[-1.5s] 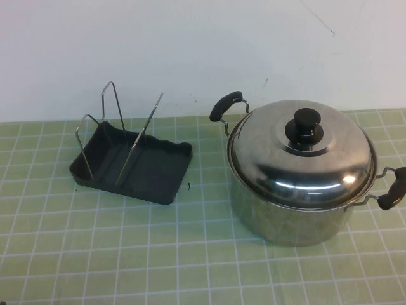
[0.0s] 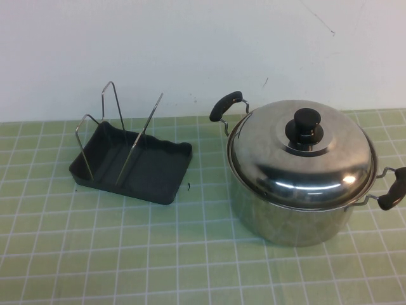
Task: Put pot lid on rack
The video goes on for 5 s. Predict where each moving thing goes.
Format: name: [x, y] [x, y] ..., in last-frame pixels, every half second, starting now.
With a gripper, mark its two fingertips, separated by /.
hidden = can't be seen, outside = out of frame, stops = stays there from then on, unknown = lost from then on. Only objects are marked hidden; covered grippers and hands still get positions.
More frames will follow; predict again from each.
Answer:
steel pot lid with black knob: [302, 152] [302, 152] [302, 152] [302, 152] [302, 153] [302, 153] [303, 153] [303, 153] [309, 126] [266, 97] [133, 208]
robot's right gripper: outside outside outside outside [366, 54]/[374, 47] [288, 121]/[315, 92] [291, 124]/[304, 109] [291, 125]/[303, 110] [305, 94]/[320, 77] [284, 35]/[299, 5] [107, 183]/[121, 141]

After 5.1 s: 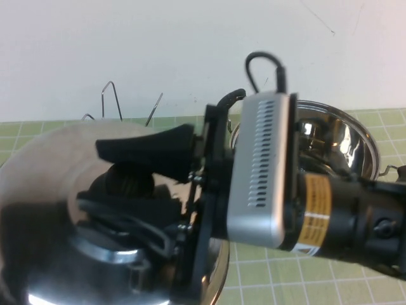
steel pot lid with black knob: [107, 230] [88, 241] [69, 235] [49, 165] [85, 133] [121, 100] [116, 68] [92, 48] [101, 81] [115, 102] [121, 111]
robot's left gripper: [7, 289]/outside outside outside [60, 198]/[61, 199] [114, 113]/[116, 113] [133, 111]/[134, 111] [122, 53]/[123, 53] [94, 41]/[95, 40] [107, 85]/[108, 85] [126, 119]/[127, 120] [131, 127]/[132, 127]
robot's right gripper: [92, 197]/[106, 155] [70, 204]/[83, 160] [48, 224]/[70, 131] [100, 87]/[106, 53] [384, 26]/[384, 25] [390, 147]/[390, 147] [387, 174]/[387, 174] [384, 193]/[384, 193] [349, 238]/[349, 237] [349, 238]/[349, 237] [349, 225]/[349, 225]

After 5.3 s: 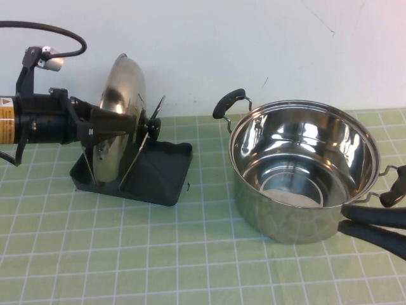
robot's left gripper: [127, 127]/[137, 130] [88, 62]/[108, 66] outside outside outside outside outside outside outside outside outside
robot's right gripper: [350, 218]/[350, 218] [350, 217]/[350, 217] outside outside outside outside outside stops

